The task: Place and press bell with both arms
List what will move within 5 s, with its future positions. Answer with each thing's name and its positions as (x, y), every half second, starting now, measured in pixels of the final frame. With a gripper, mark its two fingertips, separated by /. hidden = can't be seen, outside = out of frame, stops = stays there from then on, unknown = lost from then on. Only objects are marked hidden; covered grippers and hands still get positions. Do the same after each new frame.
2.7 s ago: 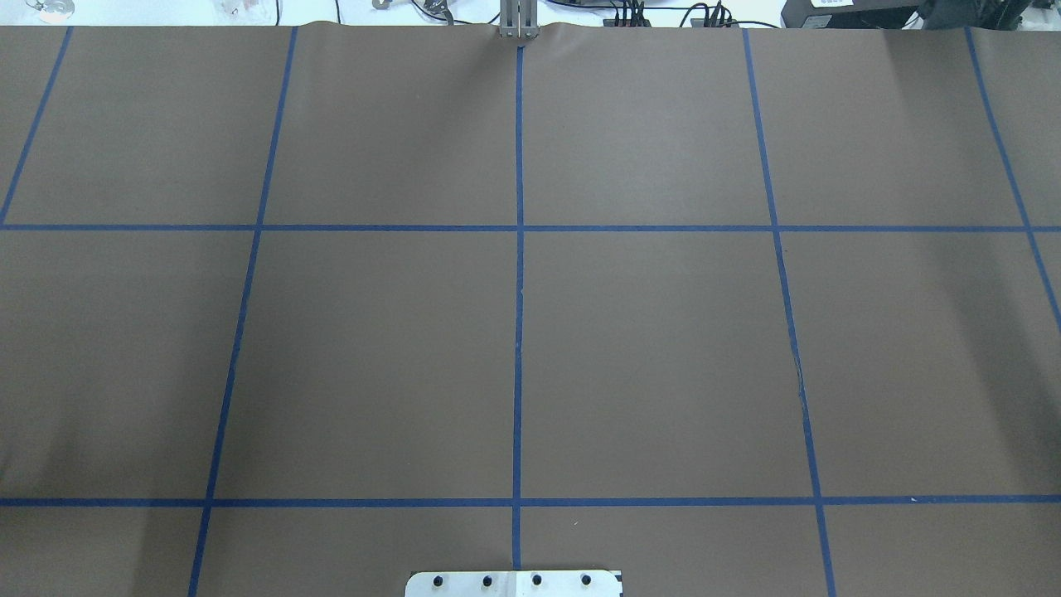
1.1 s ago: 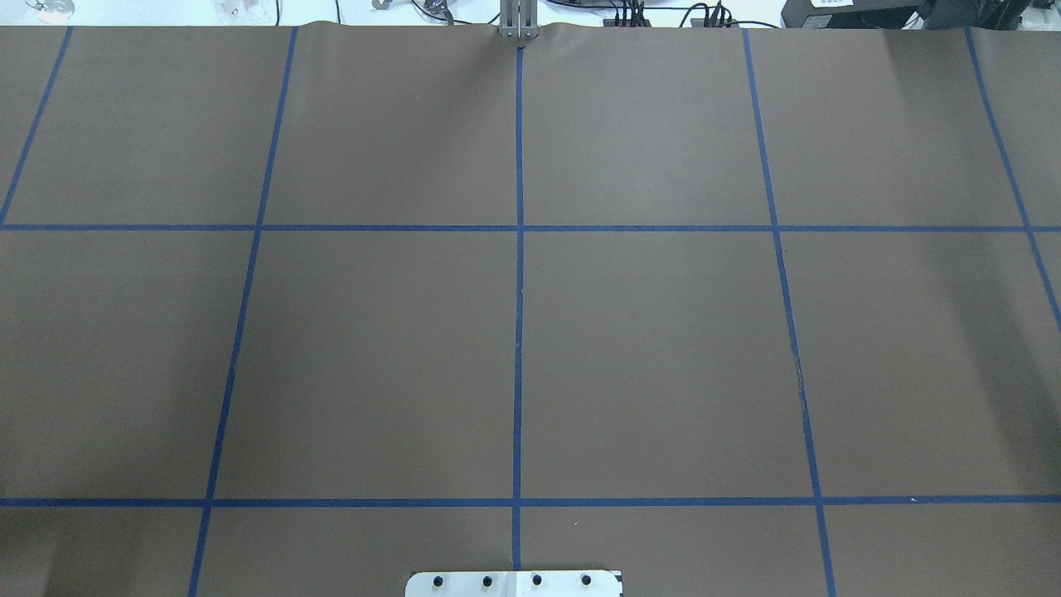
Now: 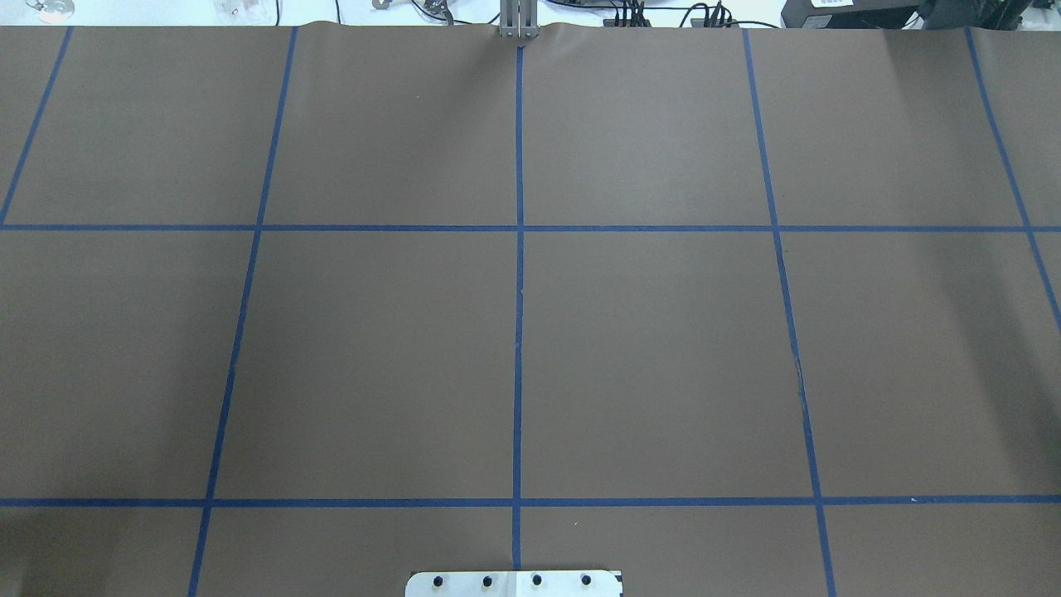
light blue call bell: hidden hidden hidden hidden hidden hidden (192, 100) (317, 104) (434, 141) (492, 180) (518, 211)
robot's left gripper: outside outside outside outside outside outside (63, 98)/(118, 89) (298, 101)/(342, 98) (425, 136)/(466, 141) (471, 174)/(509, 181) (501, 200)/(538, 209)

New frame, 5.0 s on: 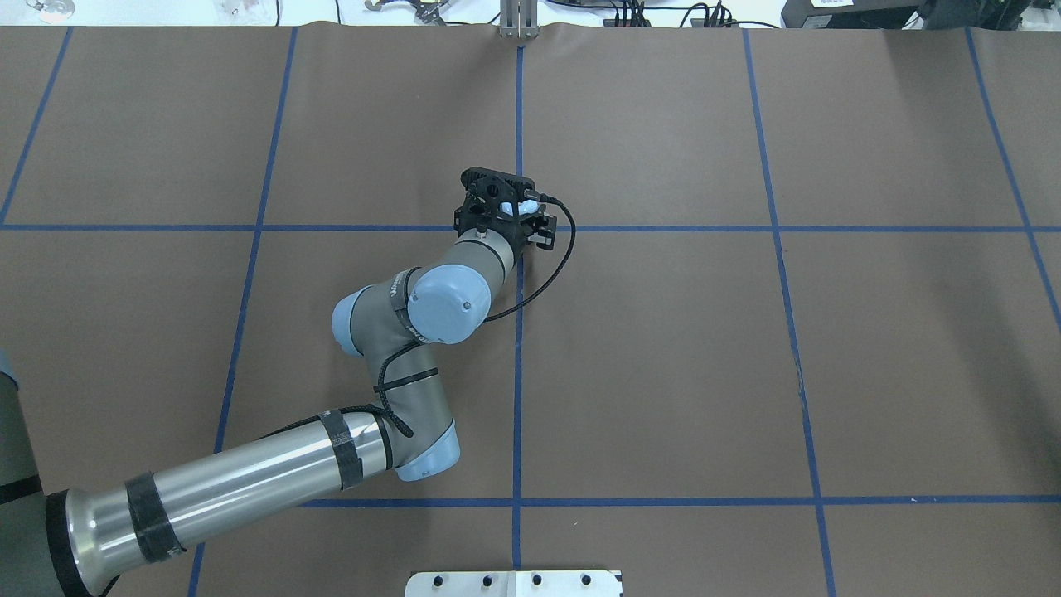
light blue call bell: (521, 214) (524, 235) stops
robot's left gripper: (502, 202)/(539, 211) (505, 214)/(555, 226) (494, 168)/(550, 179) (403, 100)/(458, 109) (234, 99)/(289, 117) (94, 139)/(152, 159) (33, 161)/(95, 180) outside/(63, 184) outside/(54, 186) stops
robot's right gripper: outside outside outside (1024, 194)/outside (778, 144)/(840, 141) (607, 169)/(662, 173) (550, 201)/(553, 201) (525, 212)/(525, 212) (528, 220)/(528, 220) (531, 227)/(531, 227) (531, 229)/(531, 229)

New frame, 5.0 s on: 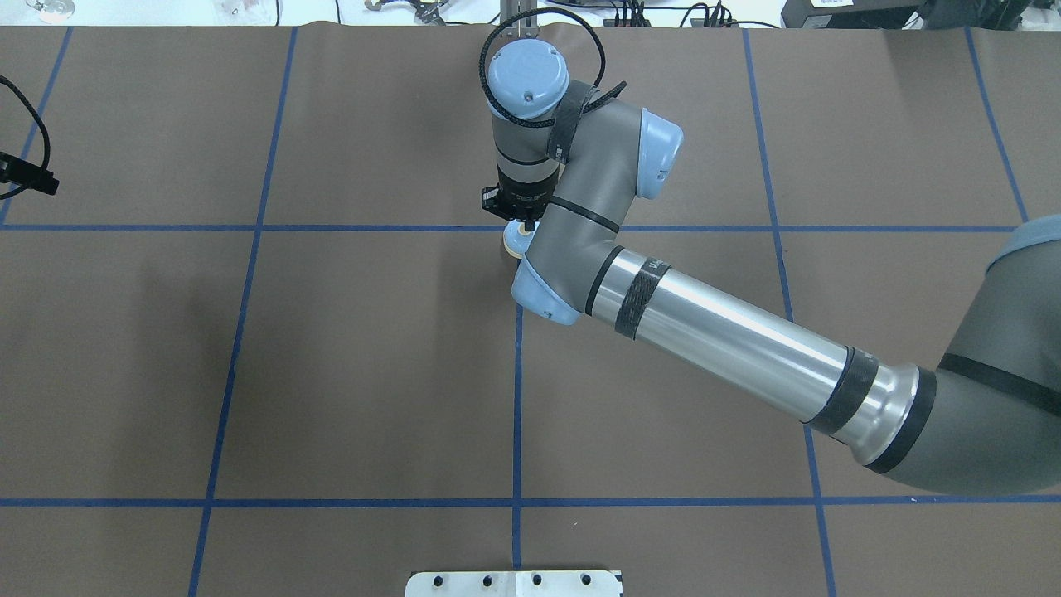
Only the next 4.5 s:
robot's left gripper: outside/(53, 187) outside/(49, 185) outside outside outside outside outside outside stops
robot's right gripper: (531, 228)/(531, 228) (534, 206)/(535, 206) (600, 190)/(652, 187) (777, 195)/(837, 177) (976, 218)/(1034, 197) outside outside outside stops

